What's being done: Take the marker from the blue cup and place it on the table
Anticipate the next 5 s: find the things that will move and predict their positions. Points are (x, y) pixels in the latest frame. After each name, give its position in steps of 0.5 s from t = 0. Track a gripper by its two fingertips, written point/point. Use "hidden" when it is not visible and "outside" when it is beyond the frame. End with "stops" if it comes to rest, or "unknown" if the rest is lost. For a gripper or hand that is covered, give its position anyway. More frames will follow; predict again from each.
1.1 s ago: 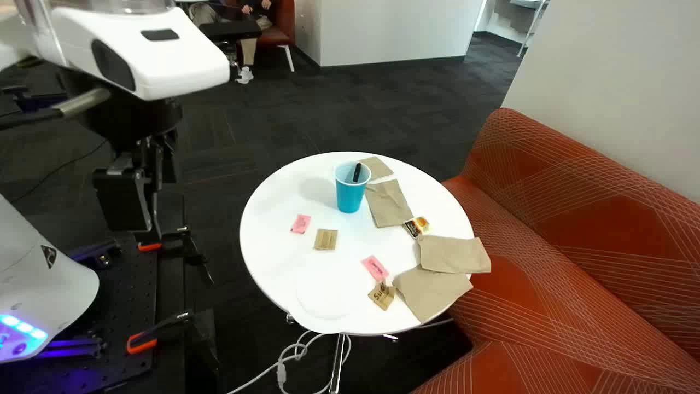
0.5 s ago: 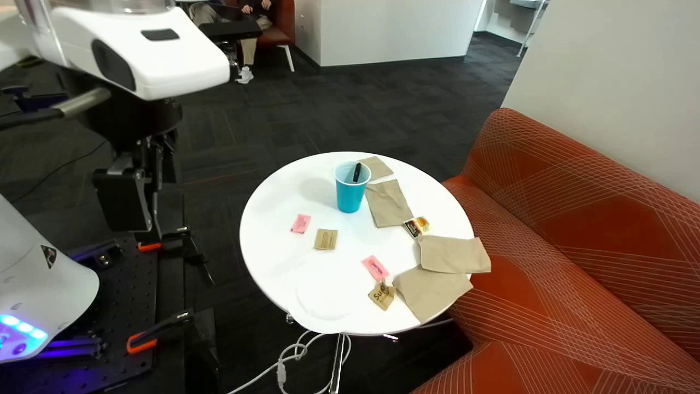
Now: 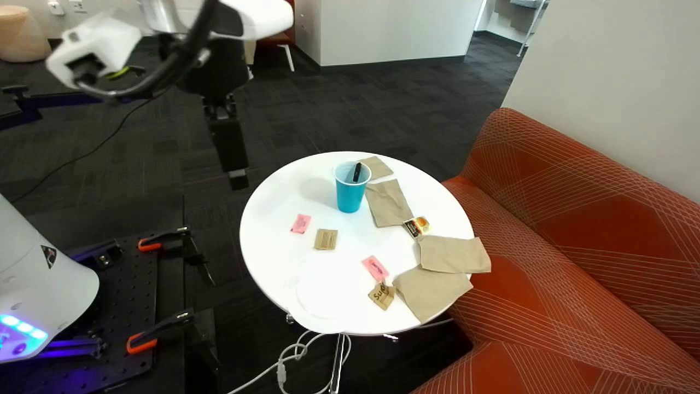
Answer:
gripper: (244, 186)/(233, 151) (333, 150)/(307, 132) (358, 158)/(329, 142) (359, 157)/(331, 141) (360, 151)/(332, 136) (365, 155)/(340, 145) (368, 167)/(350, 159) (364, 175)/(352, 170) (364, 176)/(352, 171) stops

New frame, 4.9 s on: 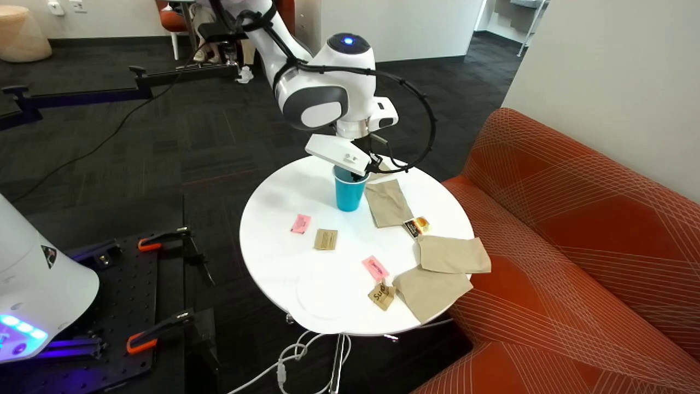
black-capped gray marker: (353, 185) (355, 167) (356, 149) (355, 131) (315, 111) (290, 120) (282, 146) (285, 174) (297, 194) (303, 198) (308, 201)
gripper: (361, 176)/(356, 174) (363, 171)/(358, 169) (364, 151)/(359, 150) (362, 113)/(357, 113) (322, 92)/(317, 91) (292, 98)/(287, 97) (291, 130)/(286, 129) (295, 159)/(290, 158) (307, 178)/(303, 177) (314, 182)/(304, 179) (327, 175)/(302, 169)

